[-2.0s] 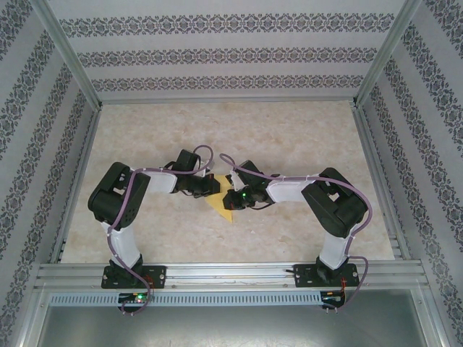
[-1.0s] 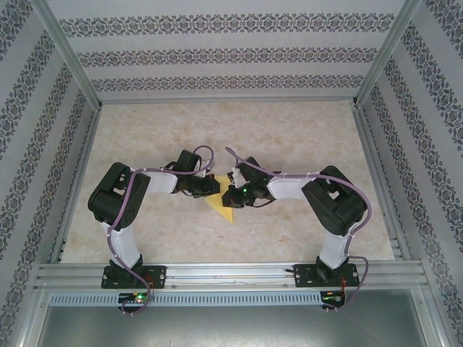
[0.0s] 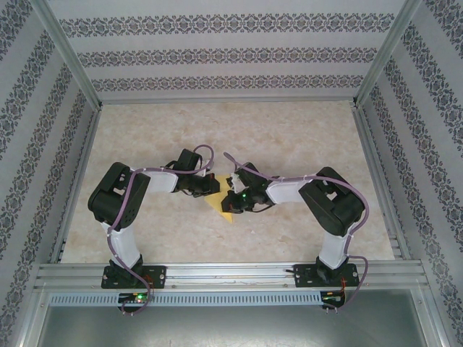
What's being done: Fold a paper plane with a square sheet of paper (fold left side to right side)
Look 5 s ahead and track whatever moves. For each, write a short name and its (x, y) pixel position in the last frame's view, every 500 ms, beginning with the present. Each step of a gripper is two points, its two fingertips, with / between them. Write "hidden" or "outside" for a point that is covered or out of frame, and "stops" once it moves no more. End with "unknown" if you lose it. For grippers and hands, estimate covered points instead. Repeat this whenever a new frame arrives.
yellow paper sheet: (219, 194) (219, 194) (219, 194) (219, 194) (217, 192) (217, 192) (217, 192) (230, 171) (235, 152) (228, 150) (233, 147)
robot's left gripper: (219, 191)/(219, 191) (219, 191)/(219, 191) (219, 191)/(219, 191) (219, 191)/(219, 191) (217, 189)/(218, 188) (205, 163)/(212, 162) (188, 165)/(198, 164) (189, 155)/(199, 155) (212, 146)/(216, 147) (229, 150)/(232, 152) (232, 150)/(233, 150)
robot's right gripper: (222, 211)/(222, 211) (225, 216)/(225, 216) (226, 218)/(226, 218) (229, 222)/(229, 222) (235, 224)/(236, 224) (231, 196)/(238, 196) (224, 196)/(228, 196) (236, 174)/(236, 174) (249, 155)/(249, 155) (239, 159)/(239, 159) (237, 158)/(238, 158)

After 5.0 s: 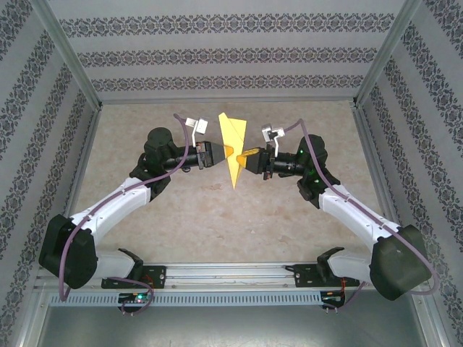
yellow paper sheet: (233, 147) (233, 145) (234, 145) (232, 143) (233, 144) (242, 151) (249, 163) (246, 178) stops
robot's left gripper: (232, 150)/(233, 150) (232, 148)/(232, 148) (233, 148)/(233, 148) (233, 147)/(234, 147) (226, 145)/(229, 147) (176, 142)/(188, 144) (145, 152)/(162, 150) (146, 153)/(164, 151) (162, 157)/(180, 154) (202, 174)/(212, 170) (230, 174)/(236, 171)
robot's right gripper: (237, 158)/(237, 158) (253, 160)/(257, 153) (236, 171)/(242, 165) (236, 160)/(239, 157) (240, 158)/(240, 158) (259, 160)/(259, 160) (253, 173)/(253, 173) (244, 192)/(249, 186) (245, 183)/(264, 175) (275, 175)/(299, 179) (284, 175)/(303, 184)

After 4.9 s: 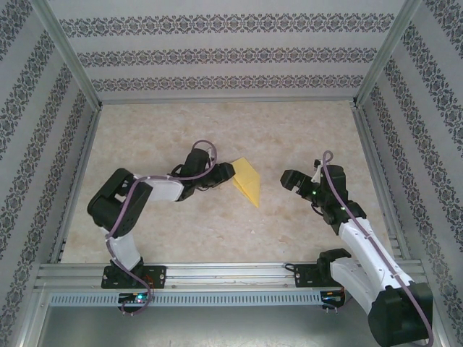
yellow paper sheet: (246, 180) (246, 180) (243, 185) (240, 192) (237, 194) (238, 194) (241, 195) stops
robot's left gripper: (227, 175)/(234, 172) (235, 172)/(236, 171) (233, 169)/(233, 169) (232, 182)/(232, 182) (228, 181)/(228, 181) (223, 183)/(226, 184) (223, 189)/(230, 194) (228, 208)/(236, 217) (235, 217)/(243, 226) (238, 211)/(246, 220) (238, 210)/(242, 214)
robot's right gripper: (284, 175)/(303, 185) (285, 179)/(298, 185) (267, 181)/(278, 184) (244, 185)/(251, 186) (245, 181)/(248, 181) (248, 179)/(248, 179) (253, 182)/(253, 182) stops

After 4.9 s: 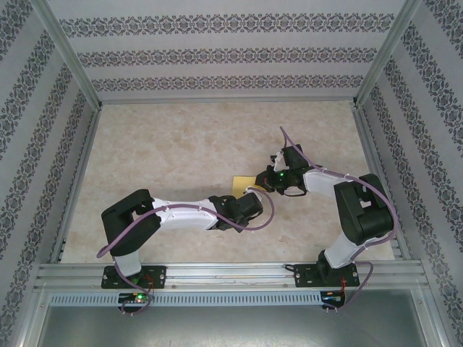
yellow paper sheet: (244, 197) (246, 198) (252, 199) (254, 197) (257, 196) stops
robot's left gripper: (238, 210)/(243, 215) (239, 212)/(239, 212) (244, 211)/(244, 211) (253, 209)/(253, 209) (255, 208)/(255, 208) (256, 206)/(256, 206) (256, 204)/(256, 204) (255, 205)/(255, 205) (253, 205)/(255, 204) (248, 200)/(252, 197) (250, 197)/(253, 196)
robot's right gripper: (254, 184)/(254, 184) (254, 185)/(256, 186) (277, 174)/(283, 178) (276, 186)/(283, 190) (272, 187)/(278, 191) (263, 188)/(268, 192) (260, 188)/(265, 193) (256, 188)/(262, 193) stops

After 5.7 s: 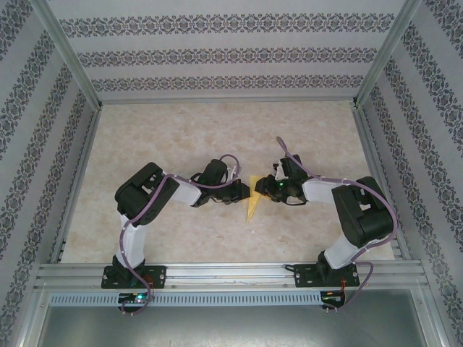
robot's left gripper: (251, 195)/(251, 195) (250, 196)/(251, 195) (251, 196)/(251, 196) (250, 196)/(250, 196) (251, 196)/(251, 196) (251, 196)/(253, 196) (251, 196)/(253, 196) (252, 197)/(253, 196) (252, 197)/(253, 196) (240, 195)/(242, 195) (249, 199)/(250, 199)

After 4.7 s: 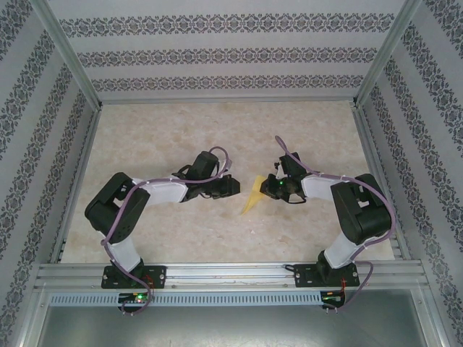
robot's left gripper: (239, 191)/(241, 190) (254, 197)/(255, 197) (256, 201)/(257, 201) (252, 202)/(254, 202) stops
robot's right gripper: (261, 192)/(263, 192) (259, 190)/(260, 191) (258, 190)/(259, 191) (258, 190)/(259, 191) (258, 190)/(259, 191) (258, 188)/(259, 189) (258, 190)/(259, 190) (254, 191)/(255, 192) (254, 191)/(255, 192) (258, 186)/(259, 187) (264, 180)/(265, 180)

